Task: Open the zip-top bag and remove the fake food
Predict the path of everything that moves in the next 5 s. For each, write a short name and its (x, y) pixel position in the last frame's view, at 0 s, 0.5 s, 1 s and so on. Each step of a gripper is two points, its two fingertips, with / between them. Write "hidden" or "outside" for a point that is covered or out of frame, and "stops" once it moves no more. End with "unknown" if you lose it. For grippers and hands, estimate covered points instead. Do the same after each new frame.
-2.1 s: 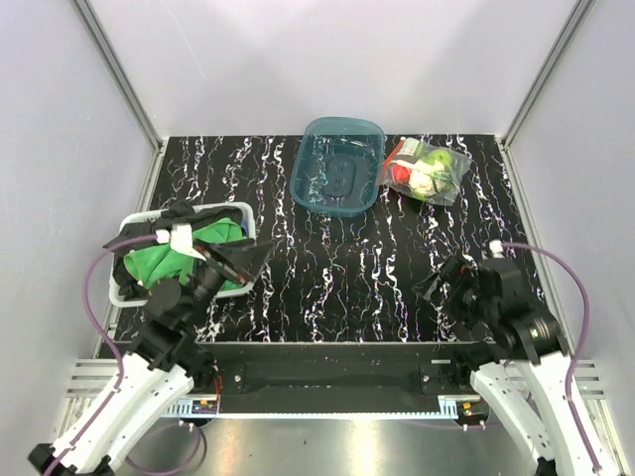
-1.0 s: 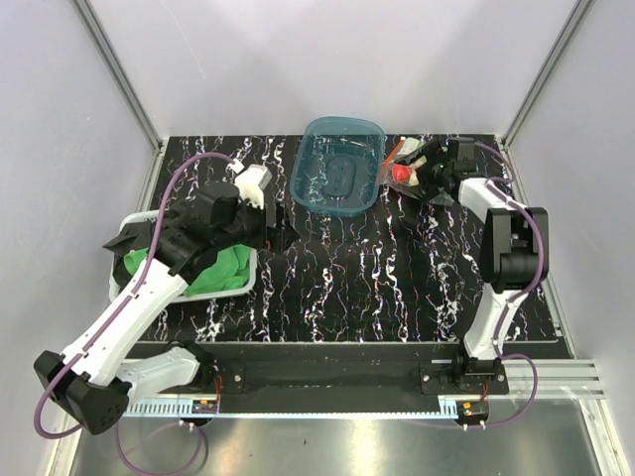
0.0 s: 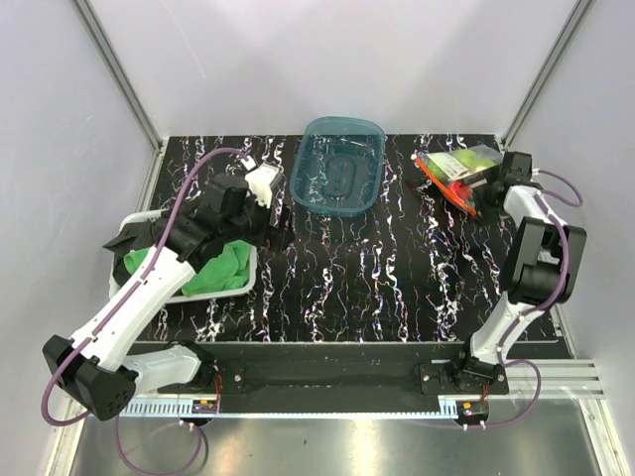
clear zip-top bag with orange zipper: (458, 175) (456, 176) (456, 177) (448, 190) (417, 240) (397, 268) (399, 272) (388, 280) (376, 288) (365, 292) (368, 291)
red fake fruit: (458, 191) (452, 189) (451, 191) (444, 207) (418, 255) (400, 278) (394, 274) (385, 279) (376, 284) stops
robot's left gripper: (263, 224)/(294, 237) (267, 227)/(297, 241) (274, 240)/(302, 249) (278, 255)/(305, 259) (299, 257)/(326, 254) (324, 264)/(344, 290) (347, 250)/(359, 278) (359, 260)/(359, 260) (353, 270)/(353, 270) (353, 268)/(353, 268) (362, 265)/(362, 265)
robot's right gripper: (461, 189)/(471, 216) (439, 197)/(450, 224) (453, 199)/(457, 209) (446, 221)/(446, 221) (421, 276)/(421, 276) (409, 282)/(409, 282) (405, 269)/(405, 269) (405, 261)/(407, 263) (404, 223)/(428, 233) (383, 257)/(397, 244) (371, 267)/(379, 257)

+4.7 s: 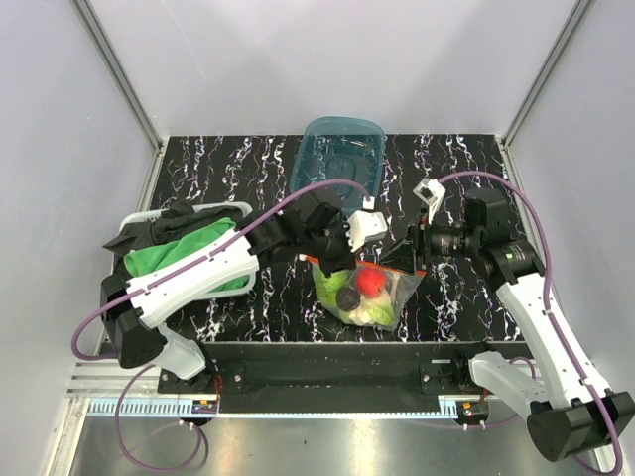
clear zip-top bag with orange zipper: (364, 292) (372, 291) (374, 292) (375, 294) (374, 294) (372, 295) (376, 291) (378, 292) (379, 292) (375, 290) (371, 287)
red fake fruit: (370, 281) (378, 280) (381, 283) (383, 287) (382, 289) (381, 289) (386, 284) (389, 283) (390, 287) (386, 294) (383, 290)
robot's left gripper: (356, 267)/(356, 267) (366, 265)/(366, 265) (348, 239)/(360, 263) (314, 238)/(329, 261) (325, 242)/(334, 256) (334, 253)/(337, 261) (345, 258)/(345, 258) (358, 265)/(358, 265) (358, 250)/(365, 263) (334, 224)/(344, 235) (352, 227)/(350, 238)
robot's right gripper: (379, 262)/(388, 250) (373, 264)/(377, 259) (382, 267)/(382, 267) (378, 270)/(378, 270) (377, 271)/(377, 271) (374, 270)/(374, 270) (372, 260)/(383, 251) (369, 268)/(376, 259) (373, 263)/(373, 263) (370, 258)/(370, 258) (366, 255)/(366, 255)

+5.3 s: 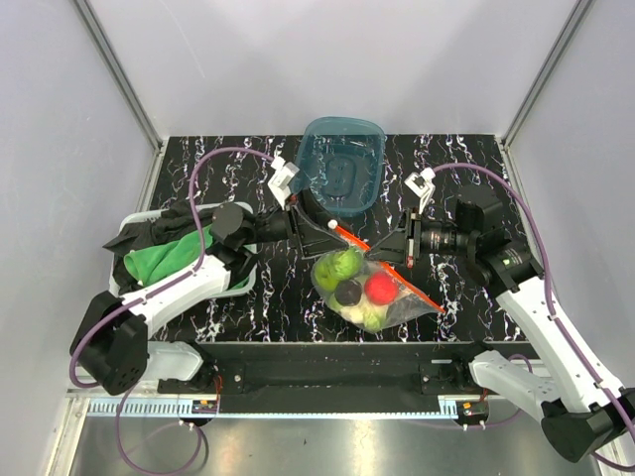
clear zip-top bag with orange zipper: (369, 286) (372, 290) (363, 285) (346, 281) (354, 293) (353, 289) (349, 291) (349, 295) (352, 291) (349, 276) (344, 265)
red fake fruit: (381, 288) (385, 292) (376, 287) (361, 282) (370, 298) (369, 294) (366, 296) (367, 302) (369, 298) (364, 291) (360, 283)
robot's left gripper: (352, 230)/(349, 243) (350, 243)/(349, 257) (350, 253)/(350, 253) (346, 262)/(346, 262) (355, 262)/(355, 262) (356, 263)/(356, 263) (353, 263)/(353, 263) (358, 264)/(359, 265) (356, 255)/(356, 255) (348, 235)/(348, 235) (331, 215)/(331, 215)
robot's right gripper: (366, 254)/(366, 254) (366, 252)/(366, 252) (370, 259)/(370, 259) (360, 260)/(372, 253) (350, 243)/(356, 236) (350, 235)/(350, 235) (355, 245)/(355, 245) (351, 244)/(351, 244) (353, 245)/(353, 245) (364, 259)/(364, 259) (387, 305)/(387, 305)

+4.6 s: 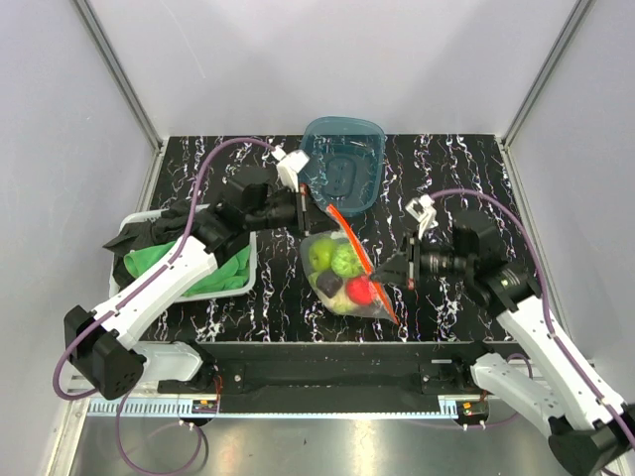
clear zip-top bag with orange zipper: (346, 270) (343, 263) (341, 265) (340, 270) (341, 270) (341, 270) (340, 269) (338, 278) (342, 279) (343, 279) (335, 278)
red fake fruit: (361, 290) (360, 280) (354, 281) (349, 285) (350, 286) (350, 286) (351, 287) (352, 293) (357, 297) (358, 298) (348, 298)
robot's left gripper: (339, 224)/(339, 224) (335, 219)/(335, 219) (341, 239)/(341, 239) (342, 243)/(342, 243) (343, 243)/(343, 243) (345, 243)/(345, 243) (338, 236)/(348, 238) (317, 243)/(344, 247) (280, 267)/(309, 262) (308, 287)/(329, 279) (321, 283)/(321, 283)
robot's right gripper: (371, 275)/(371, 275) (390, 313)/(392, 312) (381, 284)/(402, 279) (372, 273)/(386, 268) (368, 278)/(379, 273) (365, 277)/(374, 274) (368, 270)/(368, 270) (363, 258)/(363, 258) stops

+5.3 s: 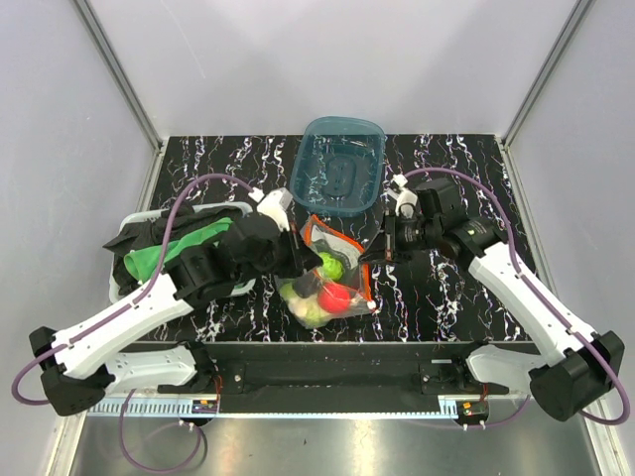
clear zip-top bag with orange zipper: (324, 277) (327, 273) (335, 274) (340, 275) (340, 278) (339, 281) (335, 283) (332, 284) (326, 284) (329, 282) (332, 275)
red fake fruit: (334, 297) (334, 284) (342, 288) (347, 290) (352, 294) (351, 297) (346, 298) (343, 300) (337, 300) (337, 298) (342, 290)
robot's left gripper: (321, 260)/(321, 260) (323, 261)/(323, 261) (339, 254)/(339, 254) (344, 251)/(344, 251) (351, 250)/(351, 250) (352, 254)/(352, 254) (340, 257)/(340, 257) (347, 250)/(347, 250) (348, 250)/(348, 250) (353, 250)/(353, 250) (352, 240)/(352, 240)
robot's right gripper: (360, 261)/(360, 261) (364, 266)/(377, 268) (368, 239)/(373, 239) (353, 272)/(356, 272) (346, 283)/(363, 282) (344, 289)/(365, 288) (351, 286)/(356, 285) (338, 287)/(358, 287) (334, 293)/(356, 294) (340, 281)/(363, 279) (333, 266)/(346, 265)

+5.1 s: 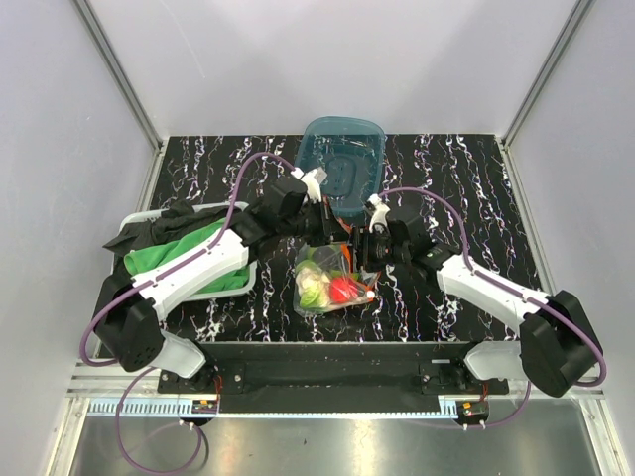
red fake fruit: (342, 290) (342, 289) (347, 293) (352, 291) (357, 248) (356, 193) (354, 189) (354, 194) stops
robot's left gripper: (352, 240)/(352, 240) (349, 238)/(349, 238) (351, 253)/(351, 253) (351, 256)/(351, 256) (343, 248)/(343, 248) (331, 254)/(331, 254) (311, 258)/(311, 258) (308, 257)/(308, 257) (311, 256)/(311, 256) (320, 250)/(320, 250) (328, 248)/(328, 248)
robot's right gripper: (333, 265)/(346, 265) (332, 270)/(348, 269) (337, 290)/(355, 287) (340, 293)/(353, 292) (346, 252)/(363, 249) (344, 188)/(364, 186) (346, 180)/(364, 181) (342, 181)/(369, 184) (335, 219)/(360, 217) (327, 254)/(337, 252) (330, 269)/(343, 267)

